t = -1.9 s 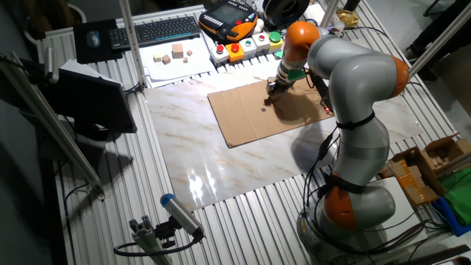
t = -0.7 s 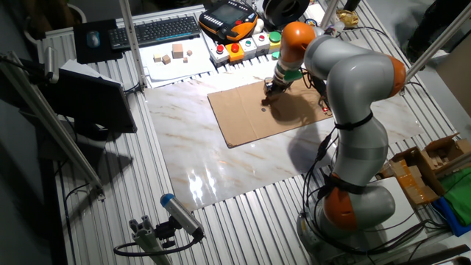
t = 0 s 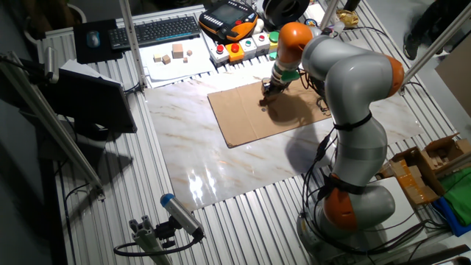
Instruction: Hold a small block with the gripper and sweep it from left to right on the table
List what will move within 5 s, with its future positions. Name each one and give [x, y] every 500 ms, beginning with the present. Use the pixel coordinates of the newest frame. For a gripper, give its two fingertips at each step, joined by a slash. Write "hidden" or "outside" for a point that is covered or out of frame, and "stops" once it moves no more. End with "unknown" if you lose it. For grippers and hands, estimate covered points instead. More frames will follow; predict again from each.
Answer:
small wooden block: [274, 94] [272, 94] [271, 95] [270, 95] [268, 96] [267, 96] [266, 96] [263, 96] stops
gripper: [266, 95]/[276, 93] [265, 96]/[275, 93] [263, 96]/[273, 93] [262, 97]/[272, 94] [261, 97]/[271, 94] [259, 98]/[269, 95] [258, 98]/[268, 95] [256, 98]/[267, 96] stops

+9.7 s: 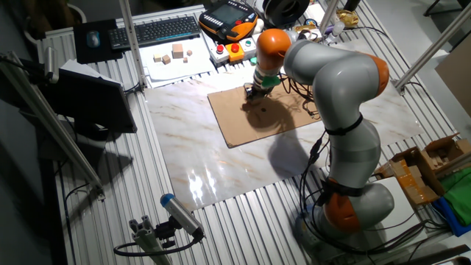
small wooden block: [257, 98] [256, 98] [254, 99] [253, 99] [251, 99] [249, 99] [248, 100] [246, 100] [245, 101] [243, 101] [241, 101]
gripper: [250, 100]/[260, 97] [249, 100]/[259, 97] [247, 100]/[258, 97] [246, 100]/[256, 97] [243, 100]/[254, 98] [242, 101]/[252, 98] [241, 101]/[251, 98] [239, 101]/[249, 98] [238, 101]/[248, 99] stops

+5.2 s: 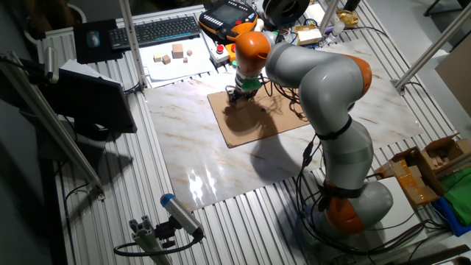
small wooden block: [241, 102] [239, 102] [238, 102] [237, 102] [235, 102] [233, 103] [232, 103] stops
gripper: [234, 103]/[245, 101] [233, 103]/[243, 101] [231, 104]/[242, 102] [230, 104]/[241, 102] [229, 105]/[239, 103] [227, 105]/[238, 103] [226, 106]/[236, 104] stops

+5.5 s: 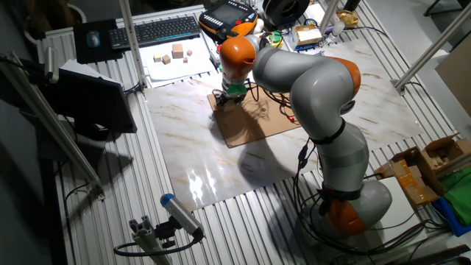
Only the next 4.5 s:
gripper: [222, 106]/[233, 104] [222, 106]/[233, 104] [223, 106]/[233, 105] [222, 106]/[233, 105] [221, 106]/[234, 104] [222, 104]/[236, 101] [222, 102]/[237, 100] [225, 98]/[239, 96] [233, 93]/[245, 92] [247, 90]/[252, 90]

